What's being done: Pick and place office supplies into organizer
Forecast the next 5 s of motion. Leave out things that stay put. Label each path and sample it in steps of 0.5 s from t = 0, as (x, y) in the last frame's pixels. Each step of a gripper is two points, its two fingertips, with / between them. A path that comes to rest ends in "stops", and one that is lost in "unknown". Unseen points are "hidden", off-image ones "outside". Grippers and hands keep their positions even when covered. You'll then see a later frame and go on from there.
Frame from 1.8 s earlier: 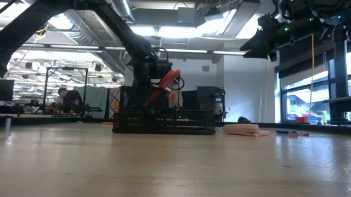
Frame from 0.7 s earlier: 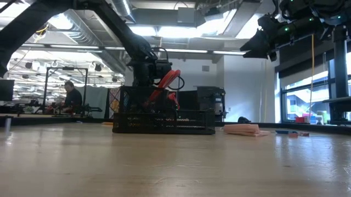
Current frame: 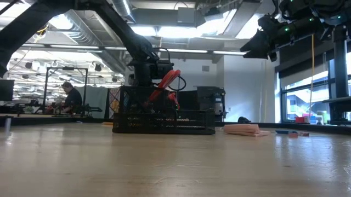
orange mechanical pencil: (128, 125) (135, 114) (142, 103) (149, 81) (160, 17) (159, 34) (156, 72) (154, 94) stops
robot's left gripper: (145, 131)/(145, 131) (145, 130)/(144, 131) (147, 119)/(147, 119) (158, 71)/(158, 71) outside (151, 5)/(151, 4) (151, 8)/(151, 7) (151, 3)/outside (151, 21)/(150, 10) (160, 44)/(161, 34) (162, 40)/(163, 30)

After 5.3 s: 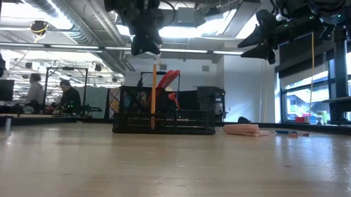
orange mechanical pencil: (154, 94) (154, 94) (154, 94) (154, 94) (154, 94) (155, 79) (157, 64) (147, 59) (137, 70) (140, 84) (149, 94)
robot's left gripper: (158, 52)/(160, 43) (155, 57)/(157, 48) (154, 69)/(157, 61) (155, 68)/(156, 64) (155, 66)/(156, 65) (155, 66)/(156, 65) (152, 42)/(152, 40) (138, 25)/(139, 24) (136, 45)/(136, 44) (140, 62)/(141, 61) (142, 61)/(143, 57)

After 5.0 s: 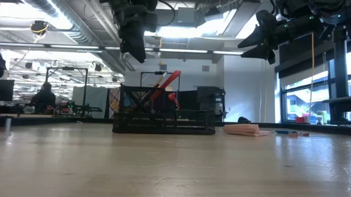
robot's left gripper: (142, 61)/(143, 57) (130, 17)/(127, 12) (114, 2)/outside (89, 32)/(71, 29) (62, 73)/(34, 69) outside outside outside outside (83, 91)/(82, 91) outside
robot's right gripper: (237, 47)/(240, 56) (237, 47)/(240, 56) (237, 47)/(240, 56) (240, 54)/(243, 63) (245, 63)/(249, 71) (249, 68)/(253, 76) stops

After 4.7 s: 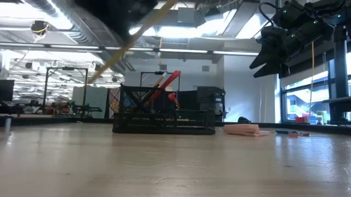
robot's left gripper: (134, 41)/(134, 41) outside outside outside outside outside outside outside outside outside outside
robot's right gripper: (249, 68)/(253, 76) (246, 63)/(249, 72) (232, 16)/(231, 31) outside/(216, 17) outside/(191, 8) outside outside outside outside outside outside

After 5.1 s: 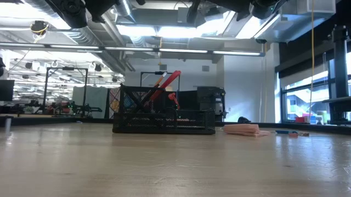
yellow wooden pencil: hidden hidden hidden hidden hidden (195, 32) (175, 53) (166, 62) (161, 66) (160, 76) (159, 81)
robot's left gripper: outside outside outside outside (141, 0)/outside (153, 36)/(151, 25) (154, 41)/(153, 32) stops
robot's right gripper: outside outside outside outside outside (207, 18)/(207, 19) (195, 54)/(195, 55) (192, 58)/(192, 59) (190, 56)/(190, 57) (188, 65)/(188, 66) (187, 63)/(187, 64)

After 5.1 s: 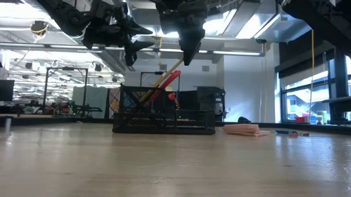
yellow wooden pencil: (159, 82) (154, 83) (151, 83) (153, 90) stops
robot's right gripper: (186, 63)/(186, 64) (179, 61)/(179, 63) (172, 59)/(172, 61) (172, 58)/(172, 62) (189, 22)/(190, 29) (221, 15)/(223, 20) (260, 71)/(262, 72) (289, 114)/(291, 114) (275, 122)/(278, 121) (285, 138)/(286, 137) (282, 136)/(282, 135)

